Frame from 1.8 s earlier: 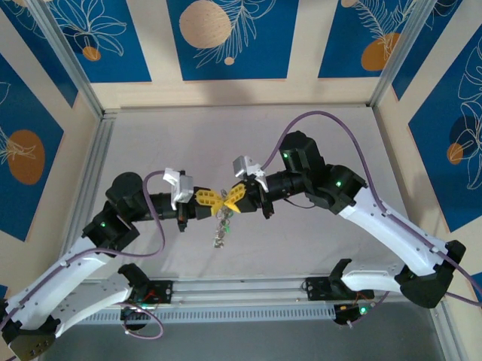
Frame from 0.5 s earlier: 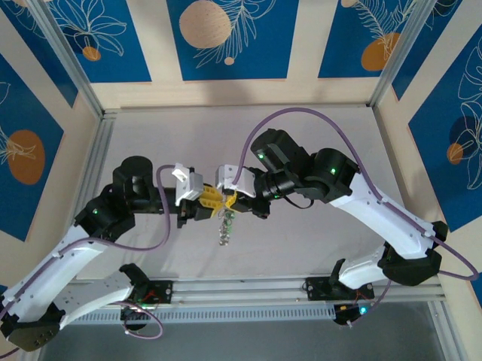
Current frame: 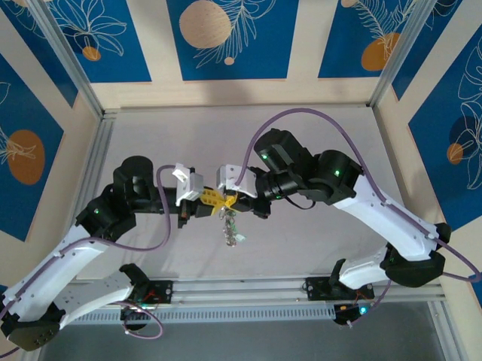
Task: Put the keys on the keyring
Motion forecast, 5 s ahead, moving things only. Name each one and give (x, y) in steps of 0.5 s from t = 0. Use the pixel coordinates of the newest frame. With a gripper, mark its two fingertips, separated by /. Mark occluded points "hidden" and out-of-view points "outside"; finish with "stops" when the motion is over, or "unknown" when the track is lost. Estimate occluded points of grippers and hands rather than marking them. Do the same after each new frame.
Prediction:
large metal keyring plate: (228, 219) (224, 220) (225, 223) (226, 225) (227, 228) (225, 226) (223, 225) (221, 222) (222, 215) stops
key with green tag: (229, 222) (227, 228) (229, 228) (230, 228) (231, 229) (229, 230) (226, 232) (225, 231) (225, 223) (226, 214) (225, 220)
key with pale blue tag: (238, 238) (221, 241) (227, 244) (234, 248) (240, 251) (232, 249) (224, 247) (219, 242) (223, 229) (228, 215) (223, 224)
robot's left gripper: (224, 202)/(224, 202) (224, 202)/(224, 202) (225, 201)/(225, 201) (223, 200)/(223, 200) (222, 203)/(222, 203) (220, 203)/(220, 203) (221, 203)/(221, 203) (222, 204)/(222, 204) (221, 202)/(221, 202) (212, 194)/(214, 204) (218, 195)/(219, 203)
robot's right gripper: (227, 203)/(227, 203) (231, 212)/(230, 207) (227, 208)/(227, 208) (231, 218)/(231, 213) (238, 212)/(238, 206) (230, 210)/(229, 205) (229, 211)/(228, 206) (225, 211)/(224, 205) (225, 204)/(225, 204) (225, 193)/(225, 193) (224, 203)/(224, 203)

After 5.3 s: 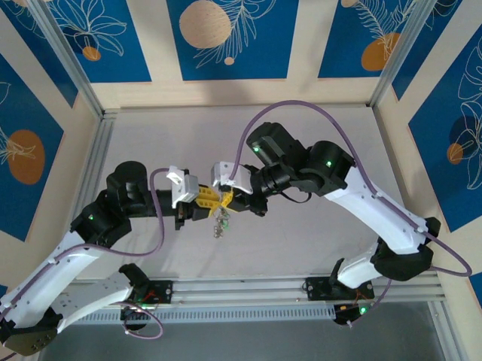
large metal keyring plate: (221, 214) (230, 222) (224, 218) (219, 219) (214, 221) (216, 221) (224, 217) (229, 214) (224, 218) stops
key with green tag: (224, 223) (227, 224) (228, 227) (224, 228) (220, 229) (221, 230) (230, 225) (241, 215) (244, 210) (250, 200) (249, 200)
key with pale blue tag: (219, 230) (241, 246) (221, 239) (211, 240) (200, 240) (205, 241) (227, 233) (233, 225) (204, 234) stops
robot's left gripper: (219, 199)/(220, 203) (220, 202)/(220, 202) (220, 203)/(220, 203) (221, 204)/(221, 204) (221, 205)/(221, 205) (220, 205)/(220, 205) (223, 199)/(223, 199) (233, 199)/(233, 199) (241, 198)/(242, 198) (223, 178)/(243, 191) (156, 168)/(184, 171)
robot's right gripper: (224, 205)/(224, 204) (224, 207)/(224, 201) (231, 210)/(231, 203) (227, 207)/(227, 206) (224, 212)/(224, 212) (234, 220)/(233, 212) (243, 208)/(249, 183) (259, 190)/(279, 172) (282, 175)/(306, 166) (301, 173)/(326, 169) (301, 184)/(326, 179)

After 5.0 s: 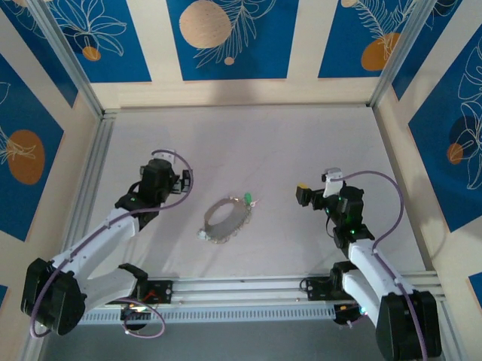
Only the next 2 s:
robot's left gripper: (156, 168)/(185, 170) (133, 181)/(161, 179) (137, 177)/(163, 176) (140, 171)/(166, 171) (140, 172)/(166, 171)
robot's right gripper: (301, 184)/(326, 179) (296, 180)/(319, 175) (303, 167)/(326, 165) stops

